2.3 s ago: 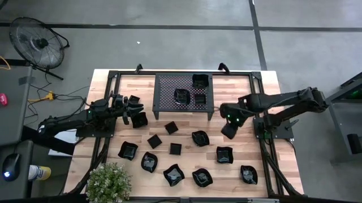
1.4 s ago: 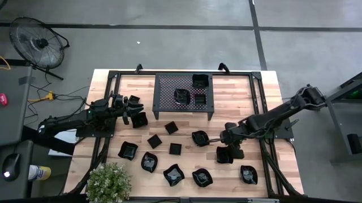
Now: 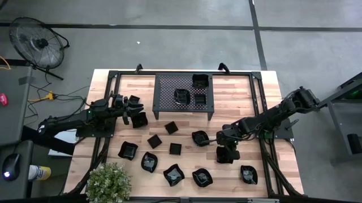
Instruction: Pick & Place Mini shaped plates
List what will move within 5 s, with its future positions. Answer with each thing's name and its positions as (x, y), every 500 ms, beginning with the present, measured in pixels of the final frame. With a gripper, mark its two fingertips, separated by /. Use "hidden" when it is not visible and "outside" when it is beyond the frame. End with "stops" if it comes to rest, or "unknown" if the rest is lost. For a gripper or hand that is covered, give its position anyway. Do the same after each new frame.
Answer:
black square dish: (225, 155) (223, 153) (221, 147) (213, 128) (204, 101) (200, 82) (200, 78) stops
robot's right gripper: (225, 149)/(224, 148) (224, 149)/(224, 149) (226, 142)/(226, 142) (219, 124)/(219, 124) (213, 100)/(213, 100) (206, 82)/(206, 82) (207, 79)/(207, 79) (209, 80)/(209, 80) (206, 81)/(206, 81) stops

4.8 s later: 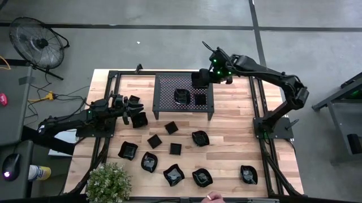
robot's right gripper: (206, 82)/(206, 82) (206, 81)/(206, 81) (205, 81)/(207, 81) (206, 79)/(208, 80) (210, 86)/(212, 86) (224, 98)/(226, 97) (234, 120)/(236, 119) (238, 143)/(239, 142) (236, 155)/(237, 154) (237, 162)/(238, 161) (249, 165)/(252, 163)

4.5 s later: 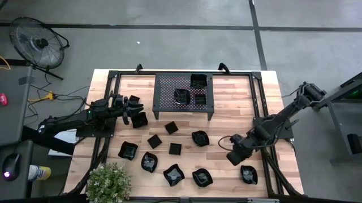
black wavy oval dish: (249, 175) (249, 175) (249, 175) (249, 175) (249, 175) (249, 175) (249, 175) (248, 175) (245, 175) (241, 174) (239, 173)
robot's right gripper: (237, 162)/(238, 161) (249, 165)/(252, 163) (249, 165)/(252, 161) (251, 166)/(253, 162) (250, 167)/(250, 162) (249, 169)/(249, 164) (247, 170)/(247, 165) (247, 170)/(247, 166) (245, 168)/(245, 168) (242, 167)/(242, 167) (241, 166)/(241, 166)

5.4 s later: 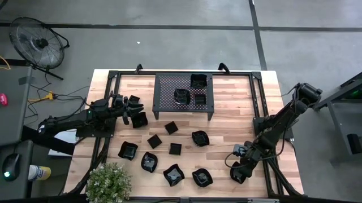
black wavy oval dish: (239, 173) (240, 174) (240, 174) (240, 173) (236, 169) (229, 155) (214, 143) (203, 134) (199, 123) (191, 116) (186, 108)
robot's right gripper: (241, 166)/(241, 166) (242, 167)/(242, 167) (243, 167)/(243, 167) (243, 166)/(243, 166) (239, 162)/(239, 162) (233, 149)/(233, 149) (218, 135)/(218, 135) (204, 127)/(204, 127) (203, 118)/(203, 118) (195, 109)/(195, 109) (189, 102)/(189, 102)

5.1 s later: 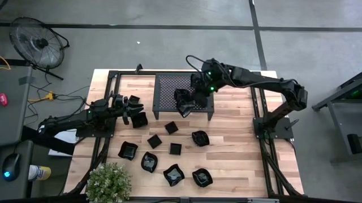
black wavy oval dish: (185, 107) (184, 102) (183, 98) stops
robot's right gripper: (188, 99)/(188, 99) (190, 93)/(190, 93) (185, 88)/(185, 88) (185, 87)/(185, 87) stops

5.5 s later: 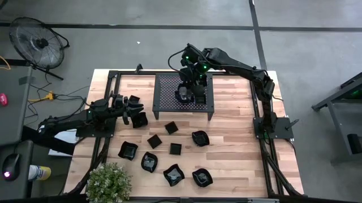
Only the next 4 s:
robot's right gripper: (184, 85)/(184, 85) (184, 85)/(183, 82) (194, 96)/(194, 93) (206, 114)/(206, 110) (210, 127)/(211, 124) (208, 141)/(210, 139) (206, 145)/(209, 144) (210, 140)/(213, 139) (208, 141)/(210, 141)

